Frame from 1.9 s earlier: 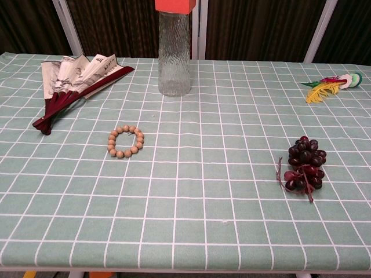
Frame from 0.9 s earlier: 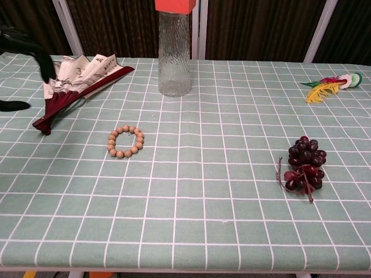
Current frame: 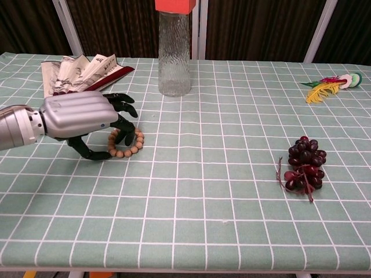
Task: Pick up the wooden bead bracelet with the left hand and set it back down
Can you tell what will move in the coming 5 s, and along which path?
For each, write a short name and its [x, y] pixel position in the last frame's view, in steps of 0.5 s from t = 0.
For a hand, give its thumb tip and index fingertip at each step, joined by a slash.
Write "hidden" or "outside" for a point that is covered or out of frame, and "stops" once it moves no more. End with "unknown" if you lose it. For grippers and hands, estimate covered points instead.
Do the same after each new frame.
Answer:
wooden bead bracelet: [126, 141] [121, 142] [118, 139] [118, 103] [105, 66] [97, 61] [90, 72] [83, 89] [82, 94] [84, 97] [84, 93]
left robot hand: [111, 155]/[128, 145] [115, 156]/[123, 149] [118, 150]/[120, 143] [118, 95]/[128, 98] [102, 49]/[108, 54] [87, 26]/[98, 45] [82, 35]/[90, 57] [74, 47]/[83, 75] [76, 54]/[83, 79] [83, 62]/[85, 82] [80, 59]/[85, 79]

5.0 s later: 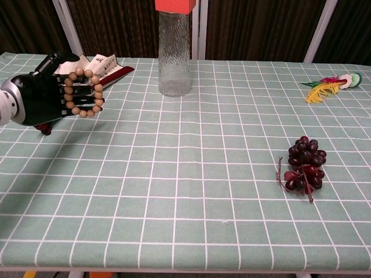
wooden bead bracelet: [83, 93] [84, 93] [84, 91] [92, 88] [96, 86] [99, 80] [98, 80] [99, 80] [101, 76] [104, 91] [106, 143]
left robot hand: [79, 58]/[85, 79] [87, 64]/[84, 79] [87, 63]/[85, 77] [86, 62]/[89, 76] [86, 63]/[92, 75] [77, 65]/[95, 69] [77, 65]/[100, 68] [80, 64]/[103, 70] [96, 58]/[113, 66] [95, 63]/[112, 88] [97, 108]/[98, 103]

